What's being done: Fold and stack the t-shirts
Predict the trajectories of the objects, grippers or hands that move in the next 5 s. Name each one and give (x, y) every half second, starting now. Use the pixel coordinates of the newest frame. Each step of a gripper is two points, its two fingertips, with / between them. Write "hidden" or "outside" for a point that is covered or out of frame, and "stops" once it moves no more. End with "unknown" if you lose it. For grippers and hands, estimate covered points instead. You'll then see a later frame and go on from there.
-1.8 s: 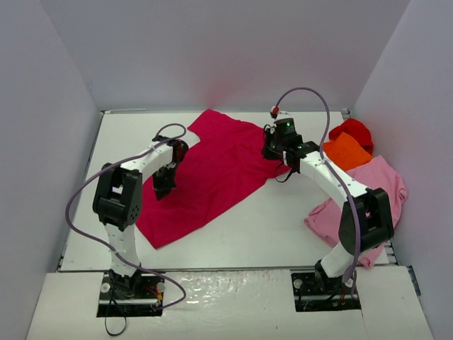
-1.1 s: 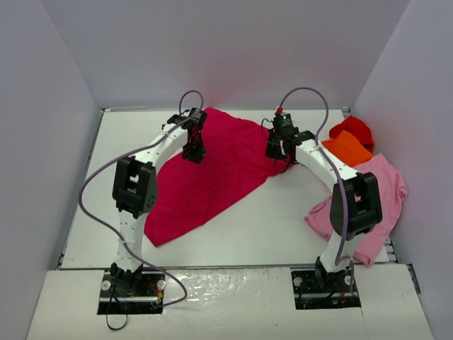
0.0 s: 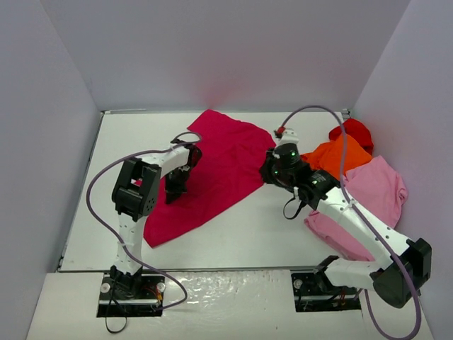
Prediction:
robot's left gripper: (167, 202)/(167, 202) (146, 187)/(146, 187) (145, 179)/(145, 179) (154, 182)/(154, 182) (150, 184)/(150, 184) (144, 182)/(144, 182) (153, 196)/(153, 196) (165, 213)/(165, 213) (170, 205)/(170, 205) (158, 185)/(158, 185) (134, 177)/(134, 177)
robot's right gripper: (259, 171)/(259, 171) (247, 188)/(247, 188) (256, 171)/(256, 171) (210, 192)/(210, 192) (210, 203)/(210, 203) (217, 187)/(217, 187) (247, 146)/(247, 146) (266, 147)/(266, 147) (269, 149)/(269, 149) (278, 166)/(278, 166) (268, 186)/(268, 186)

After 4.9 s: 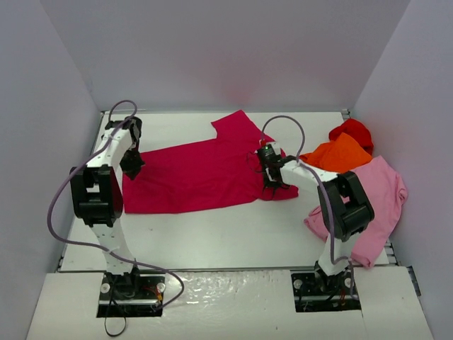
robot's left gripper: (133, 178)/(133, 178) (158, 182)/(158, 182) (164, 193)/(164, 193) (161, 198)/(161, 198) (161, 199)/(162, 199) (161, 203)/(162, 203) (162, 204)/(163, 204) (164, 206)/(164, 206) (172, 195)/(172, 195) (172, 203)/(173, 203) (169, 203)/(173, 202)
robot's right gripper: (272, 184)/(272, 184) (266, 172)/(266, 172) (263, 165)/(273, 165) (257, 155)/(264, 157) (257, 159)/(257, 159) (258, 157)/(258, 157) (257, 139)/(257, 139) (256, 140)/(261, 140) (251, 156)/(256, 157) (230, 149)/(235, 149) (231, 154)/(237, 153)

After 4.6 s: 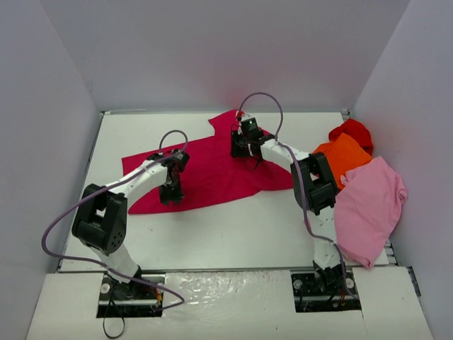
robot's left gripper: (170, 204)/(173, 203) (169, 204)/(173, 204) (168, 206)/(172, 205) (168, 206)/(172, 205) (168, 208)/(172, 207) (169, 208)/(173, 207) (173, 203)/(174, 203) (189, 194)/(189, 194) (192, 196)/(192, 196) (183, 204)/(183, 204) (166, 209)/(166, 209)
robot's right gripper: (231, 153)/(237, 153) (233, 154)/(235, 154) (234, 155)/(237, 154) (236, 154)/(236, 154) (229, 155)/(229, 155) (223, 155)/(224, 155) (229, 160)/(235, 159) (249, 168)/(249, 168) (262, 171)/(262, 171) (277, 171)/(277, 171) (281, 168)/(281, 168)

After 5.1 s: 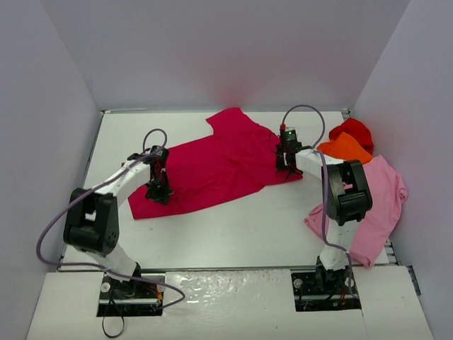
crimson t-shirt: (213, 168) (213, 168) (212, 167) (208, 169) (204, 171) stops
robot's left gripper: (166, 203)/(166, 203) (193, 191)/(193, 191) (195, 192)/(195, 192) (182, 197)/(182, 197) (172, 200)/(172, 200) (163, 193)/(163, 193) (168, 188)/(169, 188) (168, 190)/(169, 190) (167, 195)/(168, 195) stops
robot's right gripper: (281, 167)/(281, 167) (278, 167)/(278, 167) (276, 167)/(276, 167) (276, 168)/(276, 168) (280, 169)/(280, 169) (272, 147)/(279, 147) (251, 146)/(257, 146) (243, 143)/(249, 143) (247, 147)/(247, 147) (246, 148)/(246, 148) (252, 147)/(252, 147)

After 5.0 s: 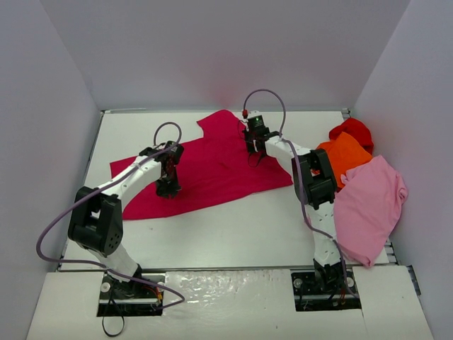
crimson t-shirt: (204, 171) (205, 171) (205, 171) (205, 171) (207, 175) (211, 189) (213, 196) stops
robot's left gripper: (169, 198)/(170, 197) (170, 198)/(171, 197) (175, 188)/(175, 188) (183, 183)/(183, 183) (182, 185)/(182, 185) (177, 202)/(177, 202) (168, 215)/(168, 215) (176, 192)/(183, 190) (169, 196)/(176, 194) (185, 198)/(192, 196) (183, 177)/(188, 174)
robot's right gripper: (252, 147)/(252, 147) (252, 147)/(258, 146) (256, 141)/(256, 141) (252, 160)/(252, 160) (254, 169)/(254, 169) (262, 193)/(262, 193) (265, 208)/(265, 208) (257, 143)/(276, 146) (262, 137)/(277, 142) (265, 137)/(277, 143) (253, 137)/(261, 141)

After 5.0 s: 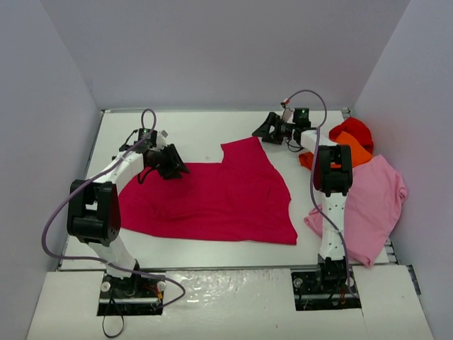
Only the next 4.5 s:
robot's left gripper: (184, 176)/(189, 173) (187, 182)/(192, 179) (186, 182)/(191, 178) (189, 180)/(193, 177) (186, 180)/(191, 177) (184, 180)/(189, 177) (179, 178)/(183, 175) (180, 171)/(191, 161) (172, 171)/(187, 162) (146, 159)/(167, 154)
robot's right gripper: (252, 137)/(260, 141) (244, 139)/(252, 142) (243, 141)/(253, 145) (253, 150)/(268, 157) (256, 133)/(273, 141) (263, 132)/(283, 138) (268, 139)/(291, 145) (267, 140)/(284, 153) (242, 153)/(261, 161) (236, 161)/(257, 166)

